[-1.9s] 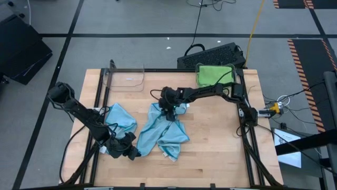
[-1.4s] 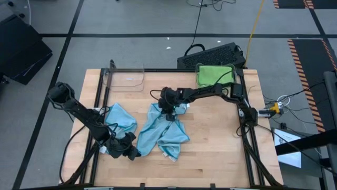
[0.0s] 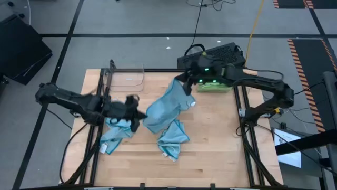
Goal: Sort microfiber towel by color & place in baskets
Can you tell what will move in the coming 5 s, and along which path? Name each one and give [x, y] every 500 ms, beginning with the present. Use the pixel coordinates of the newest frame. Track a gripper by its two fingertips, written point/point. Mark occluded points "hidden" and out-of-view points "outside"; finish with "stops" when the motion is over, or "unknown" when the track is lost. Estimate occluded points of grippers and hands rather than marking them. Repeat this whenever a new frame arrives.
light blue microfiber towel: [168, 107] [170, 114] [172, 121] [172, 107] [172, 101] [171, 100] stops
robot's left gripper: [148, 116]/[148, 116] [148, 93]/[148, 93] [147, 105]/[147, 105] [152, 90]/[152, 90] [156, 84]/[156, 84] [151, 83]/[151, 83] [155, 71]/[155, 71] [149, 72]/[152, 75] [159, 102]/[161, 105] [159, 108]/[160, 111] [157, 112]/[159, 114]
robot's right gripper: [176, 78]/[176, 78] [196, 66]/[196, 66] [197, 88]/[197, 88] [191, 76]/[191, 76] [188, 73]/[188, 73] [189, 75]/[189, 75] [186, 68]/[186, 67] [192, 80]/[195, 78] [193, 103]/[195, 101] [192, 106]/[192, 106] [189, 109]/[189, 109]

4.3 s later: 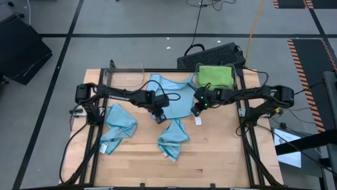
light blue microfiber towel: [171, 98] [171, 98] [170, 99] [172, 107] [174, 112] stops
crumpled light blue microfiber towel: [173, 140] [173, 140] [173, 140] [171, 145] [171, 149] stops
robot's left gripper: [160, 110]/[162, 112] [158, 109]/[160, 111] [156, 115]/[158, 118] [158, 131]/[159, 133] [159, 126]/[161, 128] [158, 125]/[159, 127] [157, 131]/[159, 133] [157, 131]/[159, 132] [157, 130]/[159, 132] [167, 128]/[169, 129] [174, 119]/[176, 121]
robot's right gripper: [193, 107]/[194, 107] [189, 107]/[189, 107] [191, 111]/[191, 111] [194, 128]/[194, 128] [199, 123]/[200, 122] [210, 122]/[215, 120] [206, 123]/[211, 122] [204, 123]/[208, 123] [209, 124]/[209, 124] [203, 127]/[203, 127] [200, 116]/[200, 116]

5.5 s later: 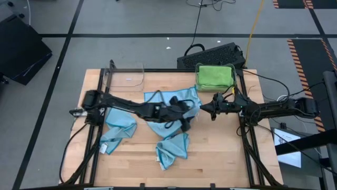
light blue microfiber towel: [172, 110] [171, 110] [171, 110] [175, 114] [175, 115] [175, 115] [175, 115] [175, 115] [175, 115] [176, 115] [178, 114]
robot's left gripper: [190, 107]/[195, 116] [195, 103]/[197, 107] [199, 114]/[199, 114] [195, 116]/[195, 116] [193, 116]/[193, 116] [192, 116]/[192, 116] [191, 116]/[191, 117] [191, 117]/[191, 117] [192, 116]/[192, 116] [192, 113]/[194, 115] [193, 104]/[195, 109]
robot's right gripper: [200, 107]/[200, 107] [200, 106]/[200, 106] [202, 108]/[201, 111] [209, 113]/[205, 112] [203, 107]/[201, 99] [203, 111]/[202, 107] [197, 111]/[196, 108] [195, 109]/[194, 107] [195, 107]/[195, 107] [198, 106]/[198, 106] [201, 104]/[201, 104]

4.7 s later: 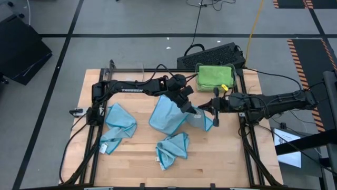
light blue microfiber towel: [176, 115] [180, 113] [185, 112] [185, 113] [185, 114] [185, 114] [187, 112] [187, 111] [186, 114] [185, 122] [184, 126]
robot's left gripper: [194, 111]/[196, 113] [186, 102]/[190, 109] [183, 124]/[187, 131] [189, 126]/[191, 129] [169, 110]/[171, 114] [184, 110]/[187, 114] [181, 123]/[185, 130] [182, 121]/[186, 128] [174, 123]/[174, 124] [172, 130]/[172, 131] [170, 115]/[170, 117]
robot's right gripper: [199, 107]/[199, 107] [202, 102]/[202, 102] [203, 97]/[203, 97] [202, 97]/[202, 97] [206, 101]/[206, 101] [207, 97]/[207, 97] [209, 92]/[209, 92] [208, 93]/[208, 93] [208, 94]/[208, 94] [207, 108]/[207, 108] [209, 106]/[209, 106]

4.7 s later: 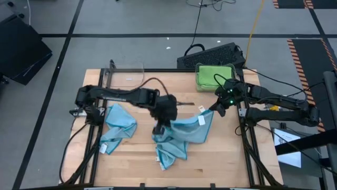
light blue microfiber towel: [184, 128] [184, 124] [185, 122] [185, 122] [185, 122] [185, 122] [185, 122] [185, 121] [181, 105] [177, 88] [173, 93]
robot's left gripper: [170, 126]/[170, 126] [167, 109]/[168, 116] [159, 119]/[159, 125] [162, 114]/[163, 120] [163, 114]/[164, 119] [163, 113]/[163, 118] [164, 112]/[164, 114] [163, 109]/[163, 109] [159, 95]/[159, 95] [152, 69]/[152, 69] [145, 94]/[145, 94]
robot's right gripper: [209, 109]/[209, 109] [210, 106]/[210, 106] [210, 106]/[210, 106] [210, 106]/[210, 106] [210, 106]/[210, 106] [210, 107]/[210, 107] [210, 107]/[210, 107] [210, 107]/[210, 107] [203, 88]/[203, 88] [203, 63]/[203, 63] [202, 85]/[202, 85]

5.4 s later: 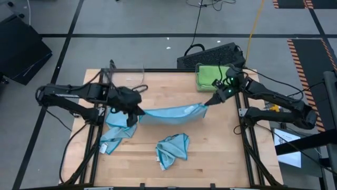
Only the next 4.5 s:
light blue microfiber towel: [173, 115] [174, 123] stops
robot's left gripper: [145, 114]/[145, 114] [147, 134]/[147, 134] [148, 132]/[148, 132] [147, 129]/[147, 130] [148, 123]/[148, 123] [148, 123]/[148, 124] [146, 117]/[149, 122] [143, 121]/[147, 126] [144, 123]/[147, 126] [142, 120]/[142, 120]
robot's right gripper: [205, 105]/[205, 105] [211, 122]/[211, 122] [206, 113]/[206, 113] [201, 110]/[201, 110] [200, 108]/[200, 108] [199, 104]/[199, 104] [199, 103]/[200, 102] [200, 97]/[203, 95] [200, 106]/[201, 106] [200, 106]/[200, 106]

